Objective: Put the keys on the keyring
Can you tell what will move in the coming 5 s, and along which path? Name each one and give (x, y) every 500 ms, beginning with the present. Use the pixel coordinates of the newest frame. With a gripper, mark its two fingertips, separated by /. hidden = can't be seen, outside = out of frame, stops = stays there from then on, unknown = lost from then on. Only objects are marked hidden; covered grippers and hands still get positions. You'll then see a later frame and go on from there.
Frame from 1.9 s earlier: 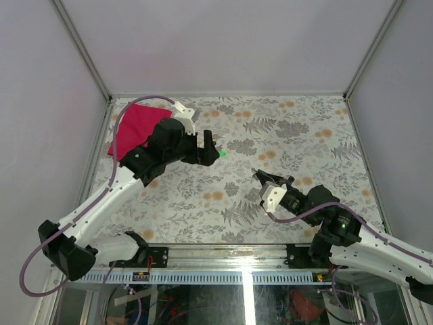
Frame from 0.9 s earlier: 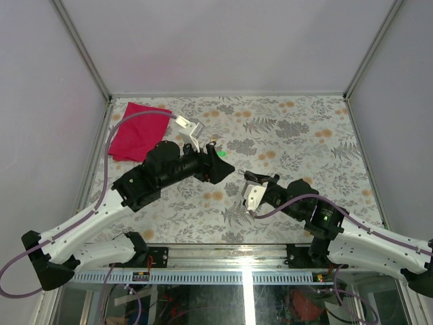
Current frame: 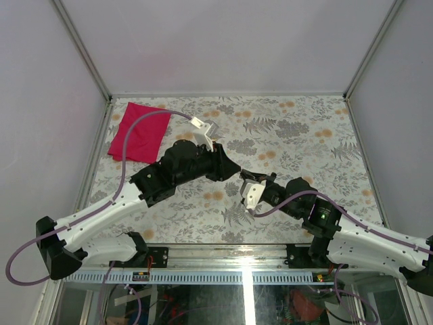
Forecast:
large metal keyring with keys: (245, 184) (244, 185) (240, 185) (240, 183) (241, 182) (240, 182) (241, 184) (243, 185) (247, 187) (253, 191) (254, 192)
robot's left gripper: (236, 165)/(240, 166) (239, 166)/(239, 166) (240, 166)/(240, 166) (238, 166)/(238, 166) (238, 169)/(238, 169) (238, 171)/(238, 171) (233, 166)/(237, 170) (226, 161)/(232, 166) (223, 165)/(232, 169) (210, 161)/(221, 162) (203, 155)/(214, 156)
robot's right gripper: (242, 171)/(242, 171) (242, 170)/(242, 170) (239, 175)/(242, 169) (236, 178)/(241, 168) (234, 178)/(238, 169) (235, 176)/(237, 172) (234, 174)/(234, 174) (236, 175)/(236, 175) (244, 178)/(244, 178) (251, 183)/(251, 183) (252, 185)/(252, 185)

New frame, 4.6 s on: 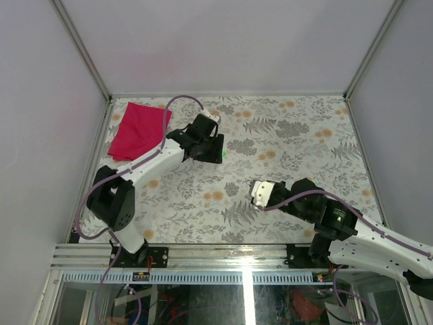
large metal keyring with keys: (254, 192) (254, 192) hidden hidden hidden hidden hidden (252, 193) (249, 201) (247, 207) (245, 210)
key with black tag: hidden (205, 157) (205, 157) (205, 157) (205, 157) (205, 157) (206, 156) hidden (219, 160) (227, 181) (227, 198)
robot's left gripper: (208, 158)/(219, 159) (200, 154)/(210, 154) (193, 155)/(202, 155) (196, 153)/(201, 153) (197, 152)/(202, 152) (198, 153)/(201, 153) (200, 152)/(200, 152) (202, 140)/(202, 140) (218, 157)/(218, 157) (228, 180)/(228, 180) (229, 196)/(229, 196)
robot's right gripper: (251, 184)/(251, 184) (252, 185)/(252, 185) (251, 186)/(251, 186) (250, 187)/(250, 187) (249, 188)/(249, 188) (249, 188)/(249, 188) (249, 188)/(249, 188) (248, 187)/(248, 187) (244, 193)/(244, 193) (242, 199)/(242, 199) (238, 204)/(238, 204)

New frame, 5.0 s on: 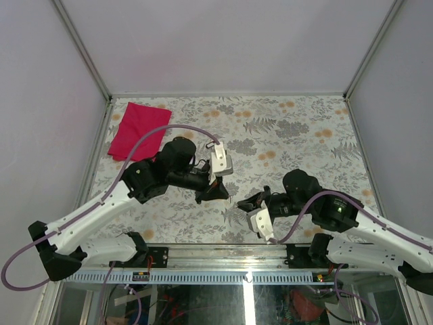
large metal keyring with keys: (245, 211) (243, 211) (242, 212) (242, 212) (242, 212) (242, 212) (242, 211) (241, 210) (241, 207) (241, 203) (242, 196)
key with black tag: (227, 199) (232, 205) (232, 211) (231, 212) (231, 212) (231, 212) (232, 211) (231, 209) (231, 205) (234, 201) (238, 195)
robot's left gripper: (229, 197)/(229, 197) (233, 203)/(233, 203) (234, 206)/(234, 206) (233, 209)/(233, 209) (233, 210)/(233, 210) (232, 208)/(232, 208) (231, 206)/(231, 206) (230, 204)/(230, 204) (229, 202)/(229, 203) (228, 202)/(228, 205) (225, 181)/(231, 192)
robot's right gripper: (238, 205)/(238, 205) (237, 207)/(237, 207) (236, 208)/(236, 208) (236, 208)/(236, 208) (236, 208)/(236, 208) (237, 208)/(237, 208) (238, 208)/(238, 208) (238, 206)/(238, 206) (237, 201)/(237, 201) (236, 195)/(236, 195) (237, 186)/(237, 186)

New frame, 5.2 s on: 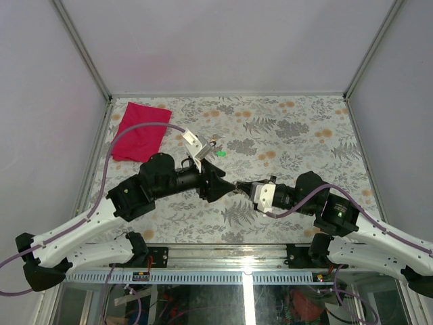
large metal keyring with keys: (242, 192) (240, 190) (239, 189) (237, 191) (236, 192) (234, 185) (231, 189) (230, 204) (229, 215) (230, 218) (233, 210)
key with black tag: (238, 192) (237, 191) (237, 190) (234, 200) (233, 205) (236, 195) (234, 198) (232, 216) (229, 226) (230, 230) (231, 224)
robot's left gripper: (228, 175)/(236, 185) (235, 175)/(239, 180) (238, 178)/(238, 179) (237, 179)/(237, 179) (234, 178)/(234, 178) (231, 174)/(231, 174) (228, 176)/(228, 176) (228, 190)/(228, 191) (228, 205)/(228, 205) (229, 209)/(229, 209) (228, 209)/(228, 210)
robot's right gripper: (237, 183)/(237, 183) (237, 182)/(237, 182) (237, 181)/(237, 181) (240, 186)/(242, 179) (243, 192)/(248, 179) (239, 193)/(245, 182) (245, 191)/(251, 181) (247, 196)/(253, 183) (233, 206)/(235, 194) (229, 208)/(230, 197) (230, 198)/(230, 198)

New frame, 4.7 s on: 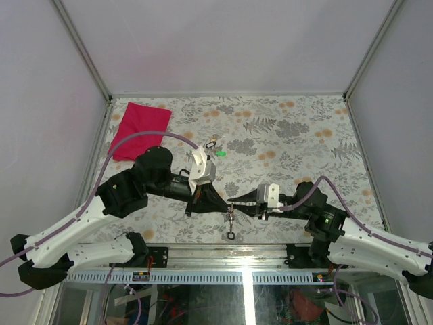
large metal keyring with keys: (231, 219) (234, 205) (242, 194) (255, 191) (256, 194) (259, 188) (262, 180) (265, 175) stops
key with black tag: (231, 232) (232, 219) (244, 209) (255, 204) (255, 209) (256, 207) (258, 199) (260, 195) (260, 191) stops
robot's left gripper: (229, 210)/(229, 210) (227, 208)/(227, 210) (224, 193)/(225, 205) (218, 173)/(228, 186) (196, 162)/(216, 171) (193, 164)/(213, 172) (194, 165)/(213, 173) (193, 167)/(214, 174) (187, 171)/(210, 173) (178, 159)/(202, 159) (154, 156)/(179, 154)
robot's right gripper: (227, 204)/(228, 200) (237, 189)/(237, 189) (251, 175)/(251, 175) (266, 177)/(266, 177) (268, 185)/(268, 185) (269, 184)/(269, 184) (273, 176)/(273, 176) (276, 169)/(277, 169) (273, 163)/(284, 162) (275, 146)/(298, 143) (294, 165)/(319, 159)

